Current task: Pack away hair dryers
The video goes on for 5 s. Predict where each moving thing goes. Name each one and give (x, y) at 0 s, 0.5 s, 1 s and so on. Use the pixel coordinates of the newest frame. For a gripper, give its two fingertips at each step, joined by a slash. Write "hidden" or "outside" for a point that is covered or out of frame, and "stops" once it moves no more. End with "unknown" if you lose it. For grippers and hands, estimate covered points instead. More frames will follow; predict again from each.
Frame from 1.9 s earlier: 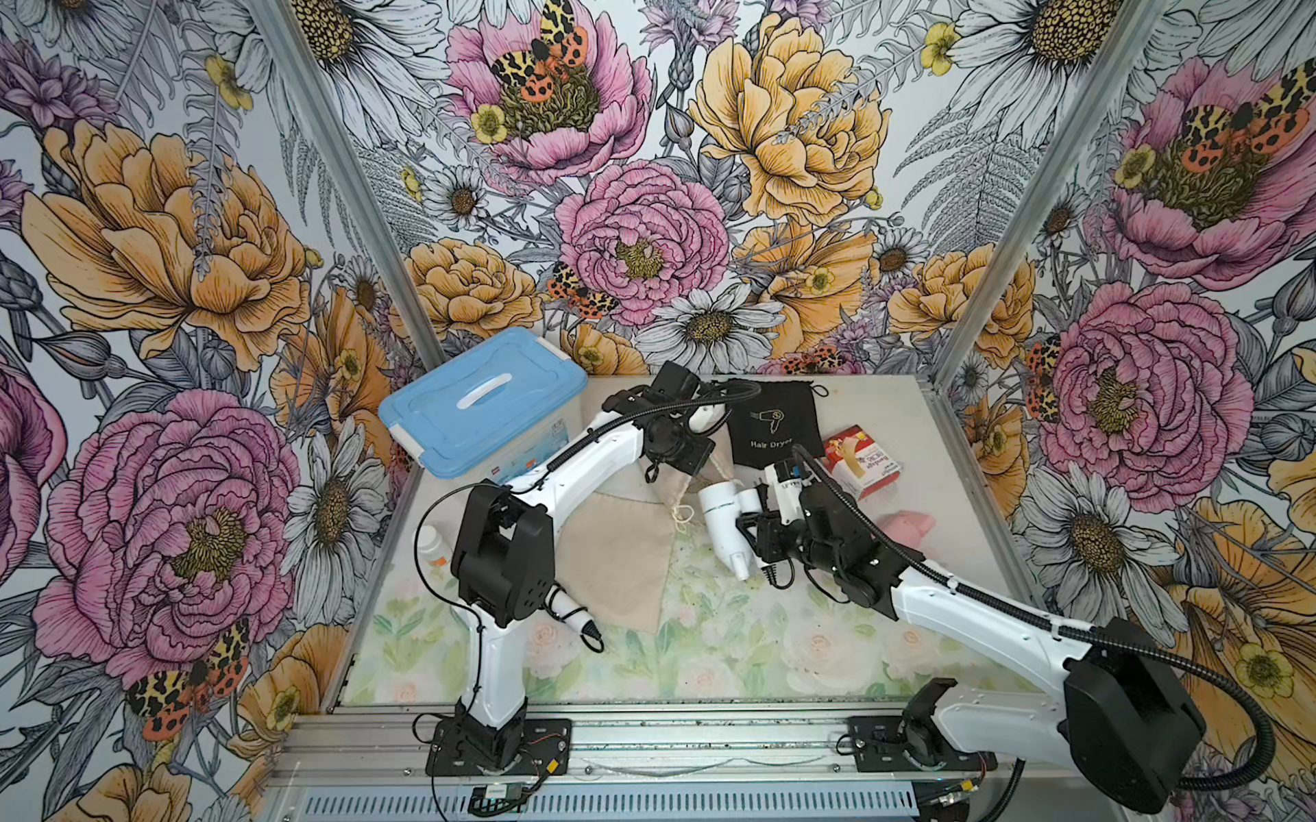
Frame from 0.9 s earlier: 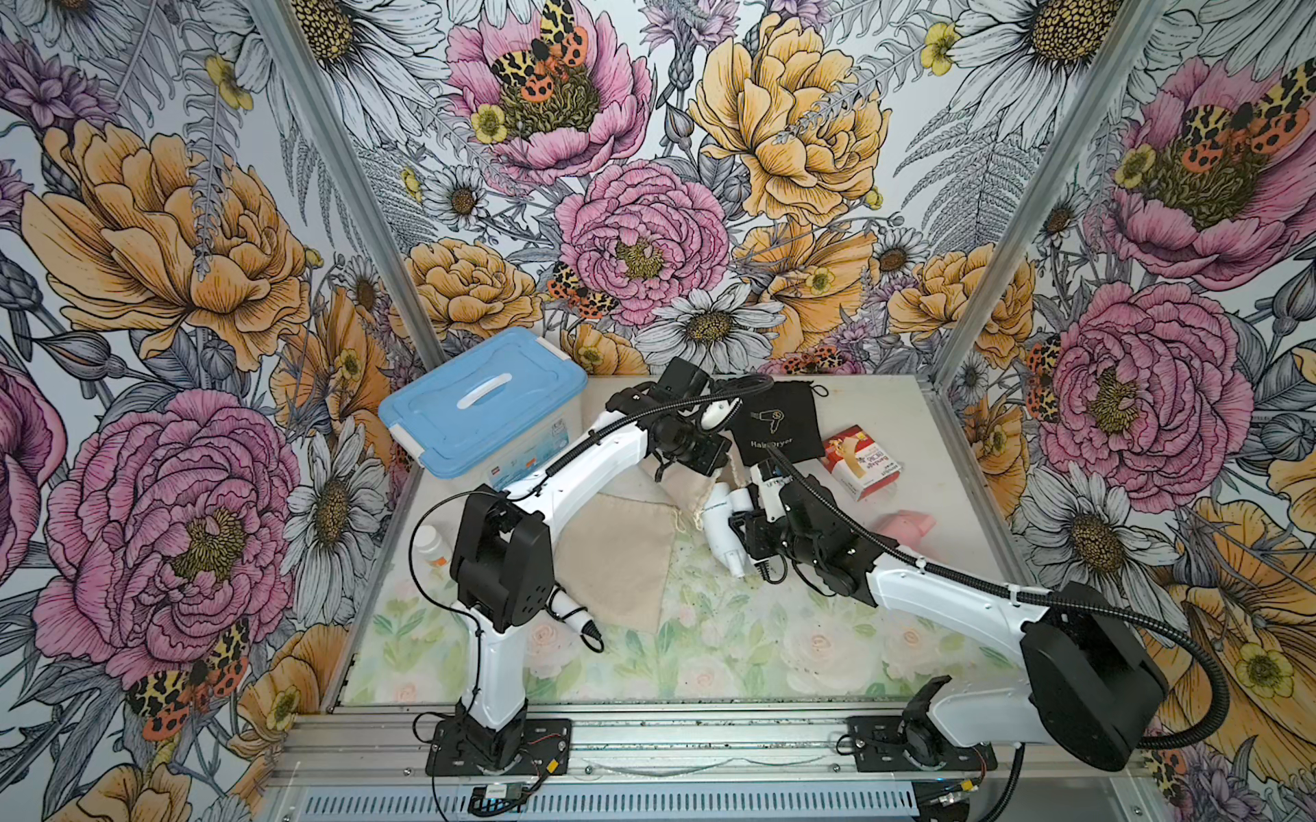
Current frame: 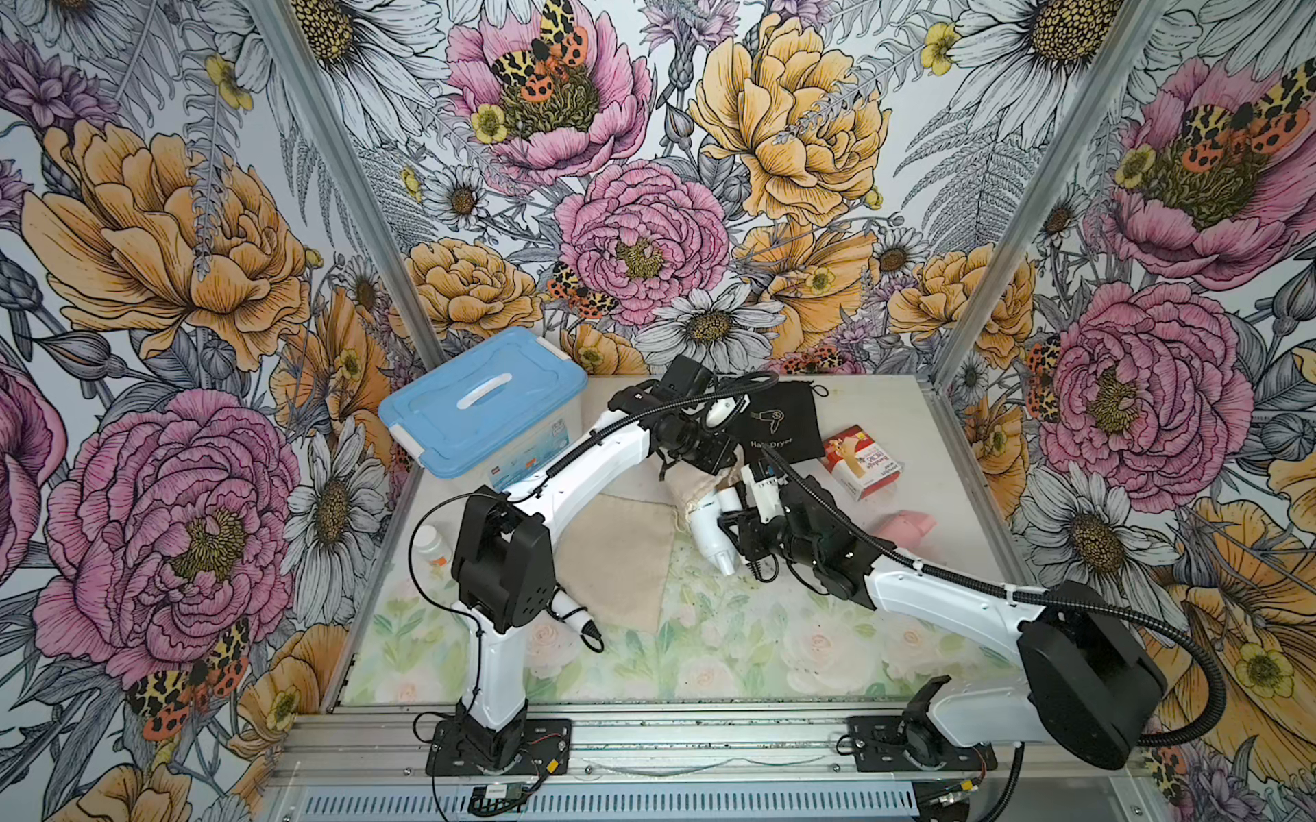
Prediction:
beige printed drawstring bag: (697, 477) (703, 477) (707, 475) (716, 475) (717, 475) (716, 475) (717, 473) (724, 466) (734, 458) (744, 452) (751, 450)
left gripper: (722, 471)/(728, 464) (727, 469)/(734, 462) (736, 463)/(742, 457) (746, 462)/(753, 456) (750, 462)/(756, 456) (749, 462)/(755, 456) (750, 461)/(756, 455) (755, 458)/(760, 452) (760, 455)/(764, 449) stops

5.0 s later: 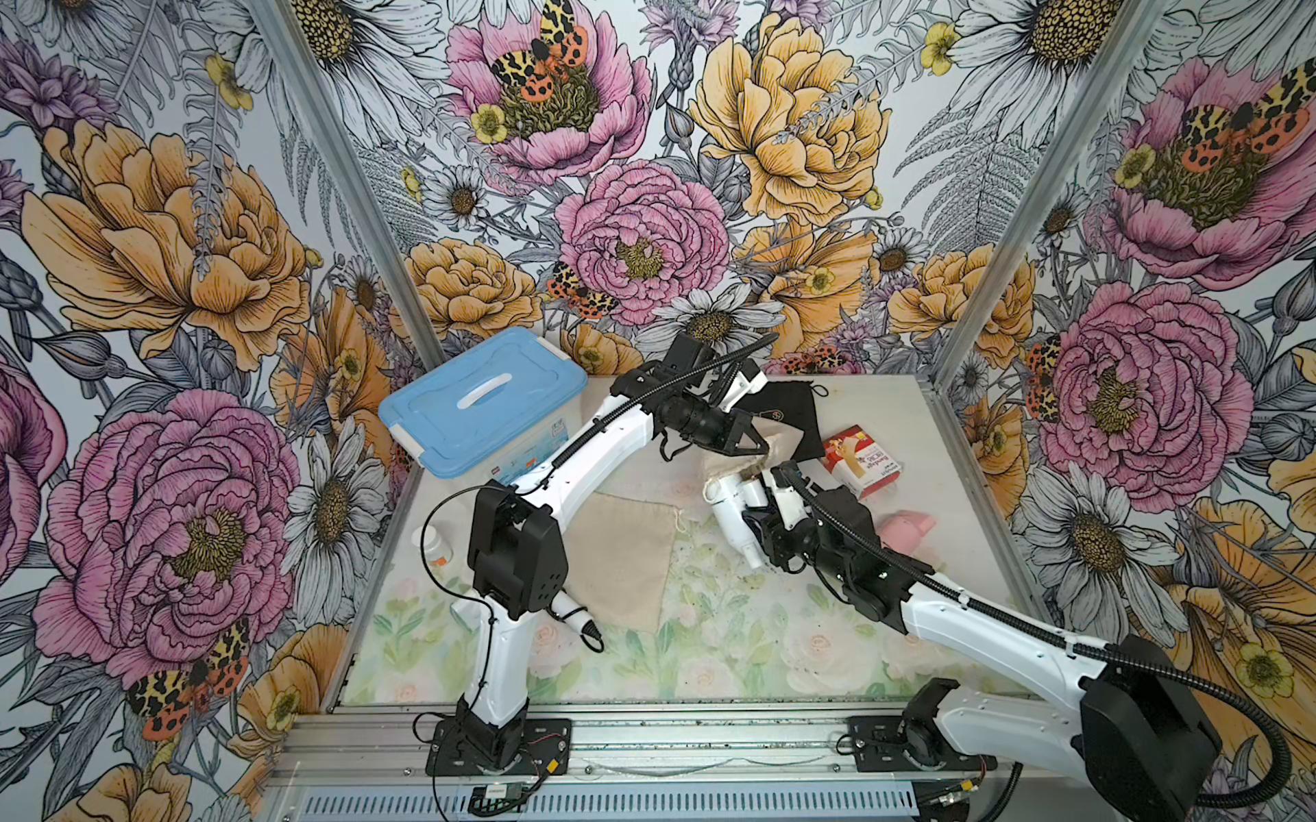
white hair dryer: (744, 520) (744, 520) (753, 512) (767, 506) (773, 488) hidden hidden hidden hidden (677, 456) (677, 461)
beige printed drawstring bag: (751, 450) (753, 450) (771, 442) (783, 440) (776, 438) (753, 438) (719, 438) (685, 438) (666, 452) stops
left gripper: (765, 452)/(769, 446) (773, 460)/(777, 454) (769, 464)/(773, 458) (746, 483)/(753, 477) (745, 492)/(751, 486) (732, 489)/(738, 483) (711, 479)/(716, 473) (691, 469)/(695, 462) (693, 440)/(697, 434) (677, 428)/(681, 422) (673, 428)/(677, 422)
right gripper: (753, 530)/(744, 510) (751, 530)/(744, 510) (759, 522)/(753, 501) (771, 512)/(763, 491) (781, 496)/(775, 476) (767, 482)/(762, 464) (735, 471)/(734, 454) (703, 460)/(705, 444) (693, 460)/(695, 442) (709, 484)/(705, 464) (723, 495)/(717, 473)

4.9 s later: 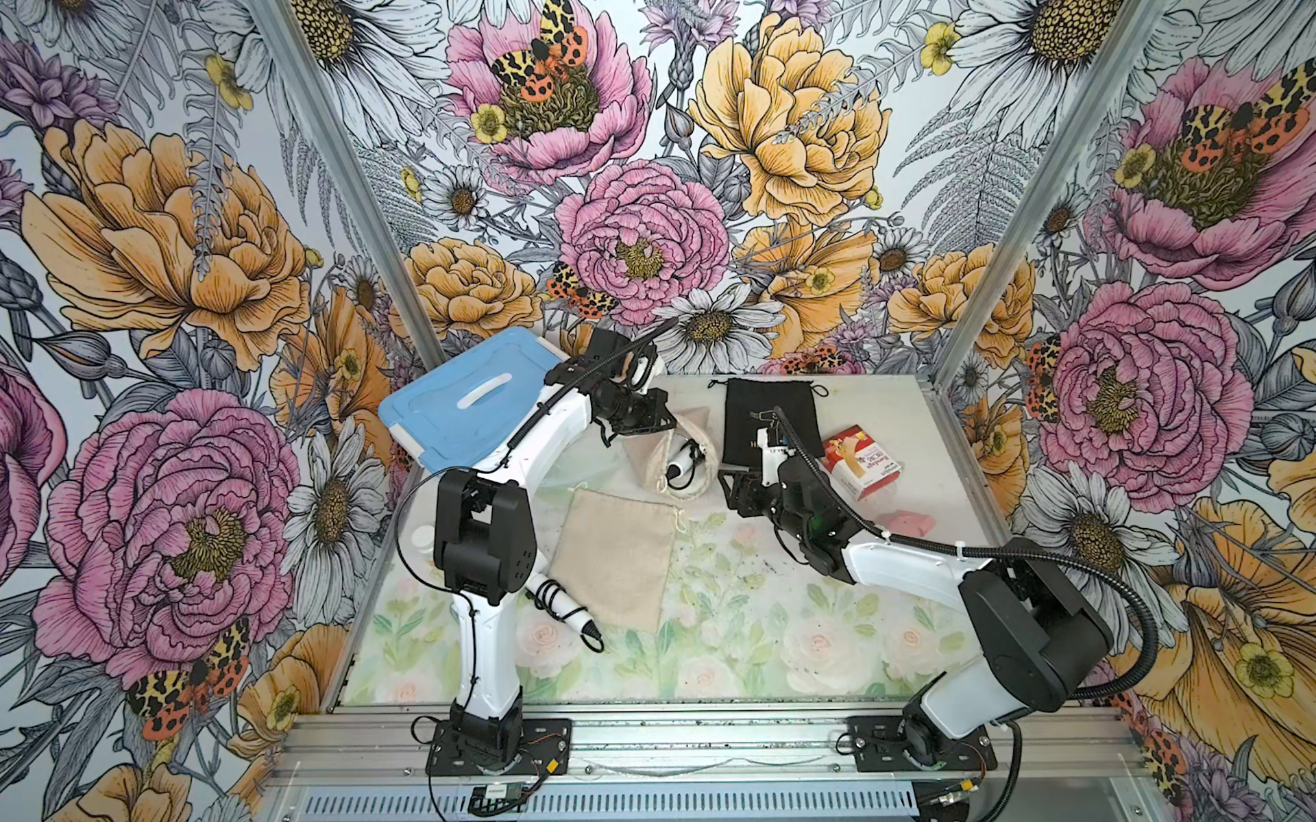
white hair dryer: (677, 460) (678, 463) (677, 459) (684, 449) (696, 442) (699, 440) (701, 440) (704, 433) (679, 414) (674, 418) (677, 441)
beige printed drawstring bag: (668, 454) (670, 451) (664, 457) (676, 449) (698, 436) (704, 434) (705, 434) (709, 429) (670, 413) (671, 420) (673, 443)
left gripper: (672, 427)/(677, 421) (674, 434)/(678, 427) (676, 433)/(680, 427) (666, 417)/(666, 406) (652, 406)/(648, 392) (655, 432)/(653, 419) (668, 457)/(666, 443) (673, 455)/(671, 446) (649, 386)/(649, 378) (639, 394)/(639, 386) (652, 429)/(650, 421)
right gripper: (726, 497)/(720, 475) (701, 480)/(698, 461) (694, 451)/(696, 433) (696, 412)/(699, 399) (702, 384)/(704, 376) (708, 386)/(710, 378) (709, 386)/(711, 378) (711, 381)/(713, 373) (726, 380)/(726, 372) (717, 387)/(719, 379) (723, 441)/(723, 433)

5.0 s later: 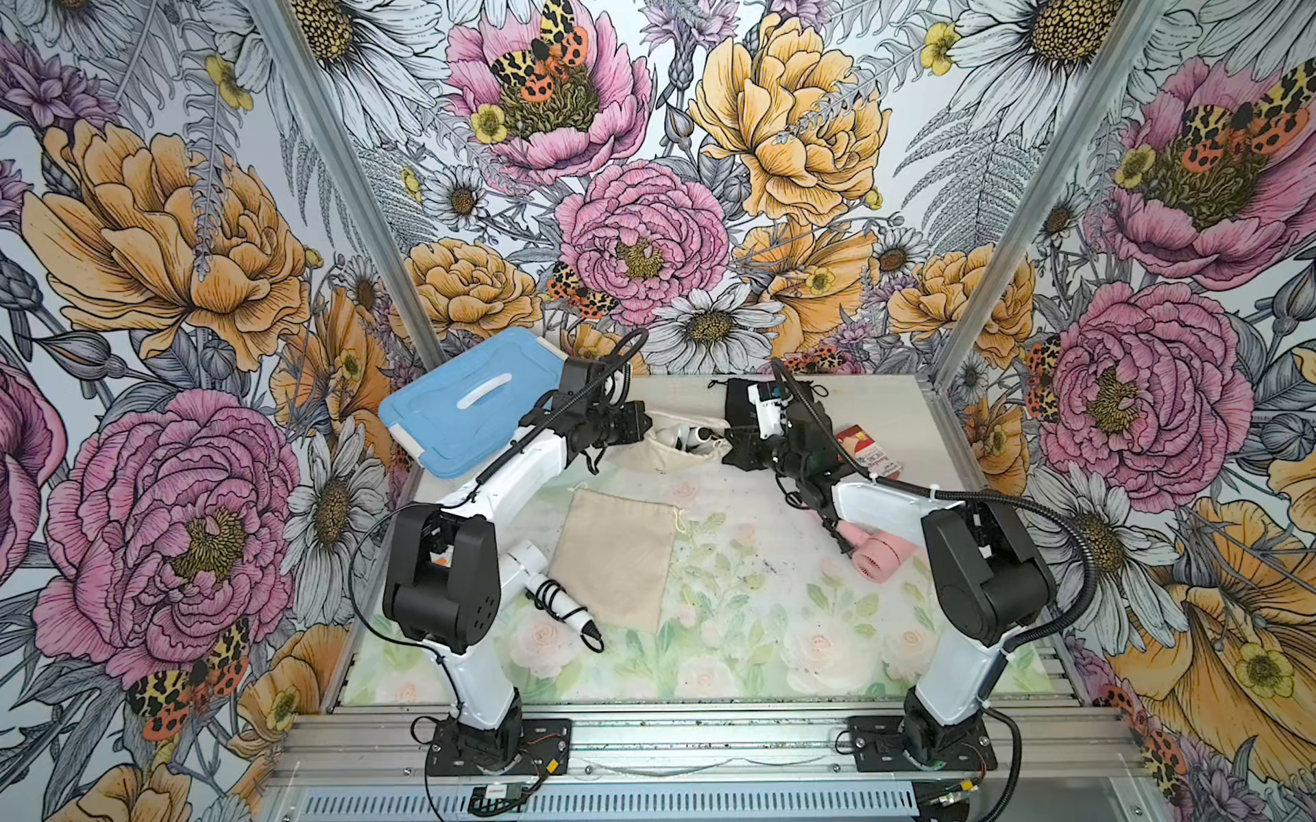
white hair dryer: (677, 438) (681, 487) (672, 475) (676, 486) stops
beige printed drawstring bag: (672, 440) (677, 485) (670, 471) (667, 476) stops
left gripper: (652, 425)/(650, 417) (660, 483)/(658, 475) (648, 471)/(646, 460) (671, 503)/(673, 484) (641, 541)/(641, 521) (625, 531)/(625, 508) (623, 520)/(625, 497) (621, 517)/(624, 494) (620, 519)/(624, 496) (633, 515)/(638, 494) (632, 509)/(639, 488)
right gripper: (724, 438)/(724, 429) (718, 487)/(718, 479) (709, 479)/(711, 471) (737, 519)/(730, 496) (735, 542)/(728, 519) (714, 541)/(707, 520) (706, 540)/(703, 520) (714, 539)/(710, 519) (724, 536)/(717, 516) stops

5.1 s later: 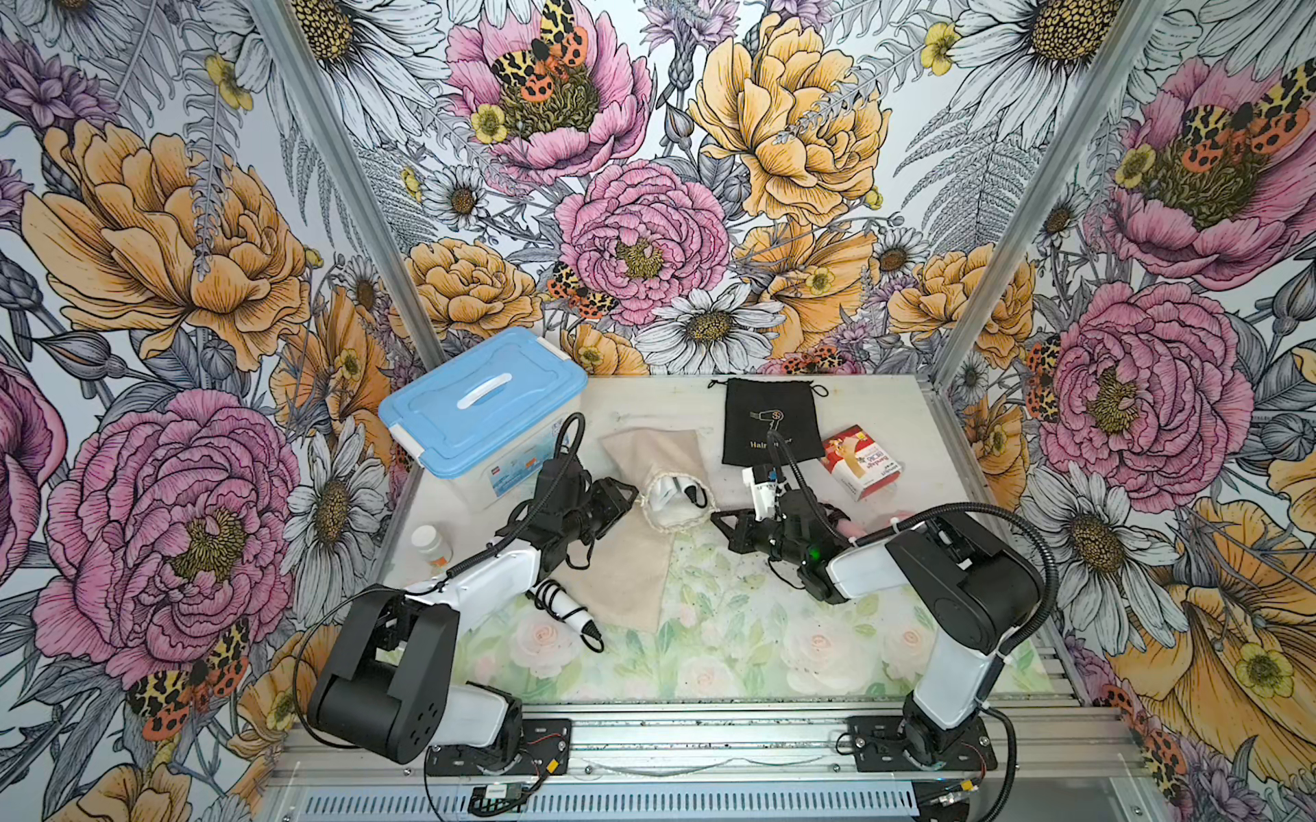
beige printed drawstring bag: (660, 475) (660, 475) (660, 475) (660, 475) (660, 475) (660, 475) (659, 472) (655, 457) (658, 438) (660, 438) (664, 425)
left gripper: (627, 508)/(635, 487) (625, 503)/(635, 481) (629, 501)/(639, 479) (629, 505)/(639, 484) (629, 508)/(639, 487) (633, 502)/(641, 488) (628, 486)/(633, 478) (593, 427)/(596, 421) (573, 369)/(575, 361) (547, 366)/(549, 358) (568, 343)/(570, 337)
right gripper: (718, 526)/(709, 514) (716, 524)/(709, 514) (714, 522)/(709, 514) (711, 521)/(709, 514) (709, 520)/(709, 514) (709, 520)/(709, 514) (713, 515)/(714, 508) (737, 479)/(738, 473) (777, 423)/(777, 416) (804, 419)/(804, 413) (804, 399)/(804, 393)

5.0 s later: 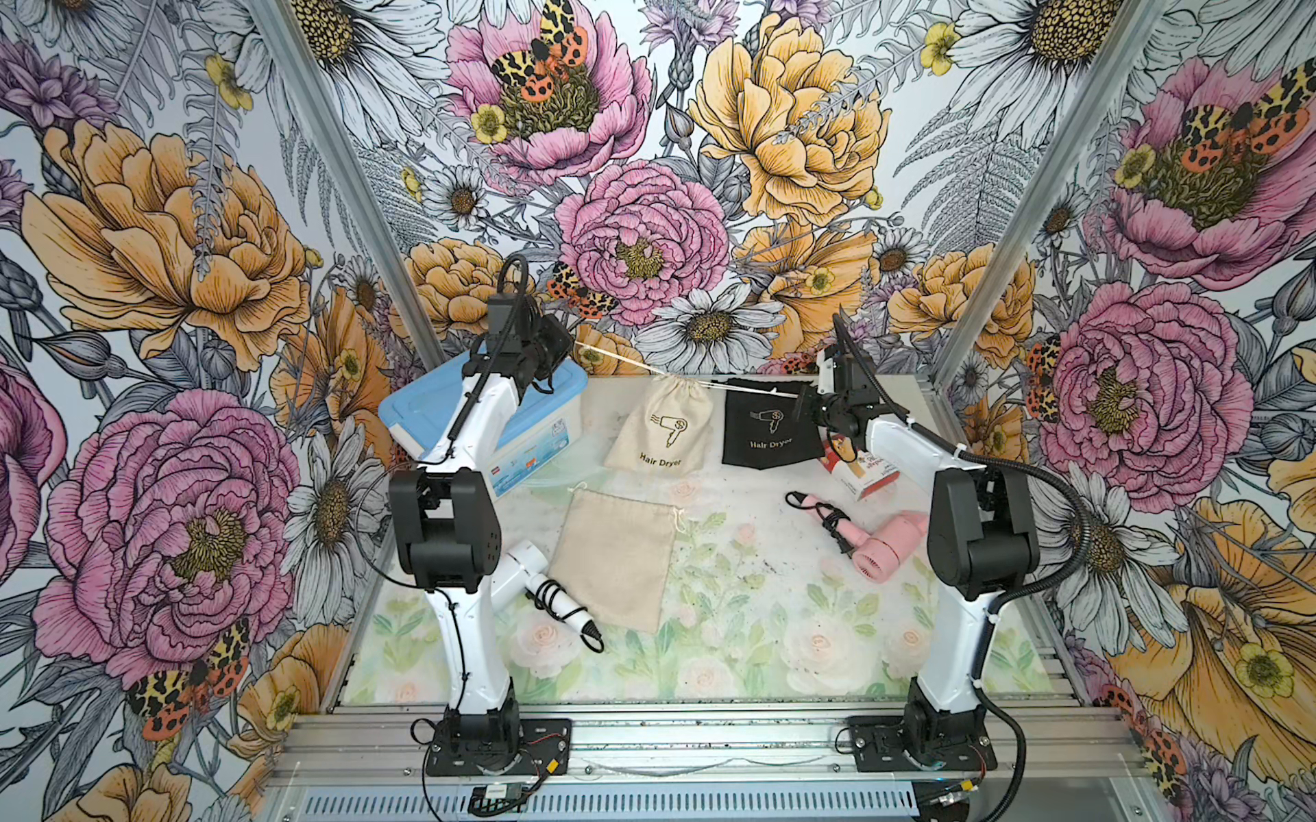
left gripper: (568, 343)/(570, 337) (586, 345)/(590, 329) (641, 359)/(640, 334) (701, 437)/(711, 411) (715, 478)/(731, 451) (701, 483)/(714, 453) (693, 483)/(705, 452) stops
right gripper: (804, 399)/(804, 393) (781, 393)/(783, 374) (831, 399)/(833, 374) (859, 453)/(866, 430) (834, 488)/(842, 467) (817, 518)/(829, 501) (815, 538)/(833, 522) (819, 549)/(843, 531) (827, 552)/(845, 539) (830, 551)/(845, 540) (849, 569)/(864, 559)

